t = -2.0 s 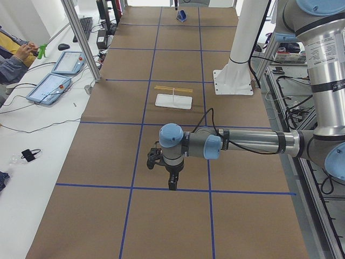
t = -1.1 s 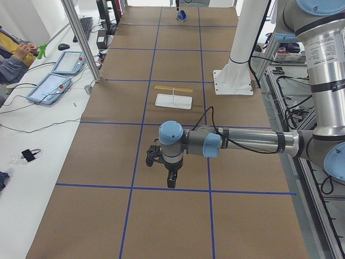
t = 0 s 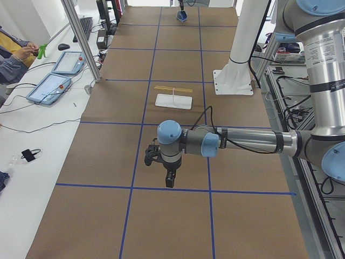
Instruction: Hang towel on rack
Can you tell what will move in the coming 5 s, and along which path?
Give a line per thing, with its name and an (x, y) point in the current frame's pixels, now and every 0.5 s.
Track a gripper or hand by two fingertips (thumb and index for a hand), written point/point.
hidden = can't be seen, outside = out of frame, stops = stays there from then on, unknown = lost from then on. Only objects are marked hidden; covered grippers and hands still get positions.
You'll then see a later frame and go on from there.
grey and blue towel: (182, 16) (177, 17) (173, 18) (169, 18) hidden hidden hidden (143, 52) (142, 51) stops
hand in image (person's right) on the left: (30, 47)/(36, 50) (30, 47)/(36, 50) (30, 47)/(36, 50) (32, 47)/(38, 49) (44, 45)/(50, 48) (56, 43)/(62, 47) (63, 42)/(70, 46) (60, 43)/(67, 47) (50, 45)/(56, 48) (40, 46)/(46, 49) (31, 48)/(37, 49)
robot's left gripper: (171, 185)/(175, 167) (168, 182)/(172, 165) (163, 172)/(168, 155) (152, 147)/(156, 130) (146, 109)/(146, 94) (151, 87)/(146, 73) (159, 74)/(148, 64) (158, 66)/(145, 60) stops
robot's right gripper: (184, 14)/(183, 12) (181, 11)/(181, 11) (173, 3)/(173, 3) (170, 6)/(170, 6) (165, 19)/(165, 19) (154, 31)/(154, 31) (144, 36)/(145, 36) (140, 34)/(141, 34) (140, 32)/(140, 32) stops

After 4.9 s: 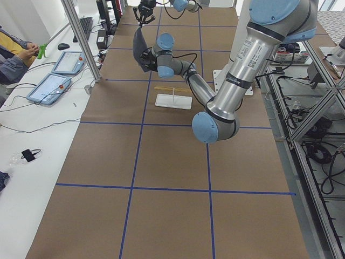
grey and blue towel: (141, 49) (141, 48) (142, 47) (142, 46) (142, 64) (150, 73) (164, 74) (178, 75) (176, 79) (174, 83) (172, 87)
hand in image (person's right) on the left: (32, 48)/(37, 50) (30, 47)/(36, 49) (28, 46)/(34, 48) (27, 45)/(32, 47) (27, 45)/(33, 47) (29, 46)/(34, 48) (30, 48)/(35, 50) (31, 50)/(36, 52) (27, 47)/(32, 49) (22, 45)/(28, 46) (18, 42)/(24, 42)
hand in image (person's left) on the right: (32, 45)/(37, 50) (32, 45)/(37, 50) (32, 45)/(36, 50) (31, 45)/(36, 51) (31, 45)/(36, 51) (29, 44)/(34, 50) (26, 43)/(31, 48) (23, 42)/(27, 47) (20, 40)/(25, 44) (17, 38)/(22, 42) (15, 37)/(20, 39)
robot's left gripper: (157, 64)/(144, 60) (157, 64)/(144, 60) (153, 63)/(147, 61) (149, 62)/(149, 62) (144, 59)/(144, 59) (144, 54)/(143, 53) (163, 53)/(163, 53) (174, 64)/(174, 64) (176, 75)/(176, 75) (170, 78)/(170, 77) (165, 84)/(165, 83)
robot's right gripper: (139, 30)/(140, 31) (139, 30)/(140, 30) (139, 30)/(140, 30) (141, 30)/(142, 30) (149, 28)/(159, 32) (154, 34)/(166, 38) (156, 36)/(166, 38) (156, 36)/(165, 36) stops

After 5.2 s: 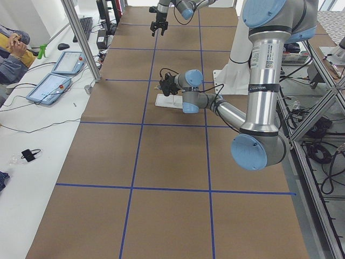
hand in image (person's right) on the left: (16, 42)/(22, 42) (14, 42)/(19, 42) (19, 42)/(25, 43) (22, 43)/(28, 45) (22, 45)/(28, 46) (21, 44)/(27, 45) (20, 42)/(25, 43) (12, 35)/(19, 29) (6, 31)/(12, 24) (6, 30)/(11, 23) (18, 37)/(25, 36)
hand in image (person's left) on the right: (14, 37)/(19, 38) (18, 37)/(24, 41) (23, 43)/(27, 48) (25, 44)/(29, 48) (26, 43)/(30, 48) (24, 42)/(28, 47) (23, 41)/(27, 45) (18, 35)/(24, 31) (12, 31)/(17, 26) (11, 31)/(15, 26) (19, 38)/(24, 37)
robot's left gripper: (165, 87)/(165, 86) (164, 92)/(164, 91) (166, 105)/(161, 95) (162, 112)/(156, 99) (150, 129)/(149, 113) (140, 156)/(146, 142) (147, 174)/(153, 158) (155, 179)/(161, 162) (159, 188)/(165, 171) (156, 183)/(161, 166) (153, 178)/(159, 161)
robot's right gripper: (154, 37)/(162, 36) (153, 36)/(161, 35) (152, 36)/(160, 35) (152, 34)/(159, 33) (153, 28)/(159, 26) (155, 18)/(159, 14) (163, 11)/(164, 6) (170, 8)/(169, 3) (171, 10)/(171, 6) (171, 9)/(170, 5) (170, 8)/(169, 4)

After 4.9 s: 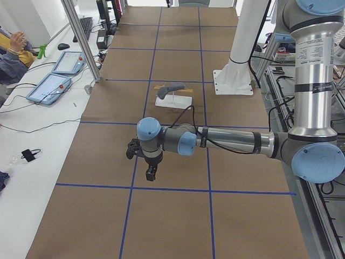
green-handled reacher stick: (55, 37) (54, 36) (47, 30) (37, 26) (27, 24) (32, 25) (37, 25) (38, 25) (37, 25) (37, 25) (40, 25)
hand in image (person's right) on the left: (13, 35)/(21, 32) (35, 47)/(40, 49) (29, 45)/(35, 47) (27, 46)/(32, 48) (27, 49)/(32, 50) (31, 49)/(36, 50) (35, 49)/(40, 50) (37, 50)/(42, 50) stops
hand in image (person's left) on the right: (18, 37)/(24, 35) (23, 43)/(26, 48) (31, 47)/(37, 52) (34, 48)/(40, 53) (36, 50)/(41, 53) (37, 51)/(42, 54) (39, 51)/(43, 55) (40, 52)/(44, 55) (40, 52)/(44, 56) outside outside
robot's left gripper: (153, 178)/(159, 162) (152, 175)/(158, 158) (153, 175)/(159, 158) (150, 173)/(157, 157) (148, 171)/(154, 155) (147, 167)/(154, 152) (148, 165)/(155, 149) (152, 167)/(159, 151) (153, 166)/(160, 150) (153, 165)/(160, 149) (154, 162)/(161, 146)

